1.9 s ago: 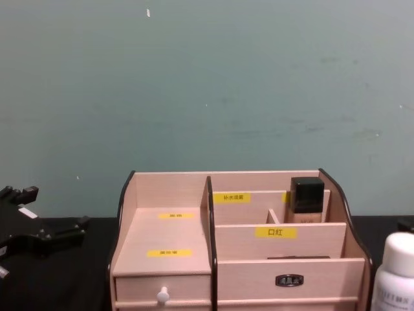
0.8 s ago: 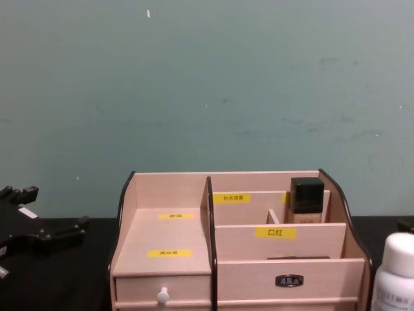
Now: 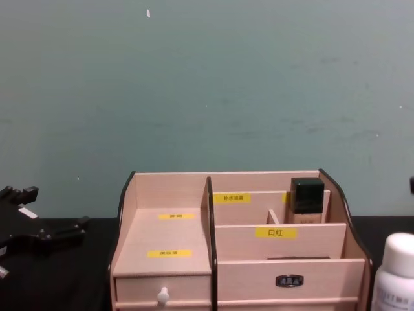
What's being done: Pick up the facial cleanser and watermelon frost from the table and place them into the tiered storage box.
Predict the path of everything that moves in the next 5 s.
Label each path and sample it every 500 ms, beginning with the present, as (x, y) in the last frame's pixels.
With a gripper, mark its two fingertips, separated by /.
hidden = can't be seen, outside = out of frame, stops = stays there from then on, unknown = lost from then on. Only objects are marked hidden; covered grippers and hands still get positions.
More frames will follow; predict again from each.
white spray bottle: (394, 307) (394, 307) (394, 307) (394, 307) (394, 307) (394, 307) (394, 307) (394, 307) (387, 296) (354, 238) (311, 188)
robot's right gripper: outside outside outside (408, 310)/outside (380, 303)/outside (361, 303)/(402, 275) (363, 302)/(400, 275) (369, 296)/(394, 279) (368, 295)/(392, 278) (340, 239)/(363, 221) (279, 168)/(303, 150)

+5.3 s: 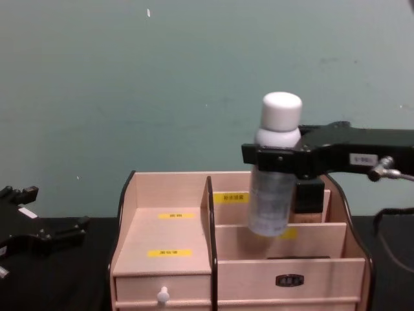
white spray bottle: (275, 165) (267, 164) (260, 163) (252, 163) (251, 185) (248, 198) (244, 200) stops
robot's right gripper: (249, 152)/(272, 138) (232, 138)/(256, 125) (230, 142)/(253, 131) (230, 150)/(253, 139) (229, 173)/(251, 162) (228, 187)/(250, 176) (223, 189)/(256, 172) (229, 178)/(266, 156) (259, 154)/(297, 131) (270, 220)/(313, 191) outside/(325, 293)

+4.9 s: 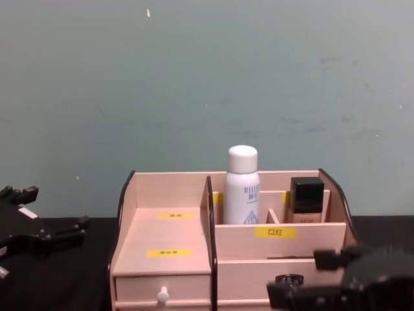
clear jar with blue lid: hidden hidden hidden hidden hidden hidden hidden hidden hidden (243, 294) (191, 255)
robot's right gripper: (275, 298)/(319, 263) outside outside outside outside outside outside outside outside outside/(284, 294) (167, 246)/(200, 218)

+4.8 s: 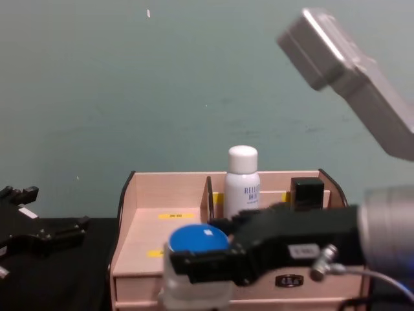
clear jar with blue lid: (197, 269) (181, 235) (176, 215) (175, 214) (174, 220) (173, 223) stops
robot's right gripper: (181, 261)/(214, 230) (160, 223)/(192, 198) (161, 204)/(191, 184) (161, 203)/(191, 184) (161, 212)/(191, 193) (158, 215)/(194, 192) (155, 192)/(198, 164) (207, 109)/(255, 81) (343, 100)/(397, 74) (396, 166)/outside (401, 193)/outside

